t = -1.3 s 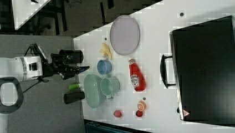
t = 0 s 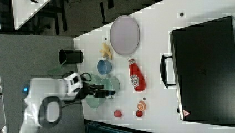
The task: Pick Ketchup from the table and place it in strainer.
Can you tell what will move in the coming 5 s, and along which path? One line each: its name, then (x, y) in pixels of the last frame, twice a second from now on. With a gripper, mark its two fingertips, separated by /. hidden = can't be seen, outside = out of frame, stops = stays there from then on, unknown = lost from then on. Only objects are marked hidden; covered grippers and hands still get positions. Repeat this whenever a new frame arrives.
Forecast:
red ketchup bottle: (137, 76) (137, 76) (137, 76) (137, 76) (134, 76) (126, 76) (106, 75) (85, 79) (77, 86) (78, 93) (90, 94)
black robot gripper: (115, 92)/(104, 87) (124, 83)/(114, 81) (133, 78)/(125, 78) (141, 78)/(133, 77) (141, 77)/(133, 77) (132, 77)/(125, 76) (111, 75)/(104, 75) (91, 81)/(83, 80) (82, 89)/(75, 88) (81, 96)/(76, 95) (90, 94)/(86, 93)

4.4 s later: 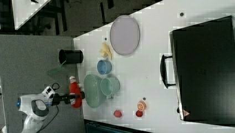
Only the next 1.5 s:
red ketchup bottle: (75, 93) (88, 94) (95, 94) (95, 94)
black robot gripper: (80, 97)/(74, 95) (89, 95)/(84, 94) (90, 87)/(84, 85) (80, 72)/(71, 67)

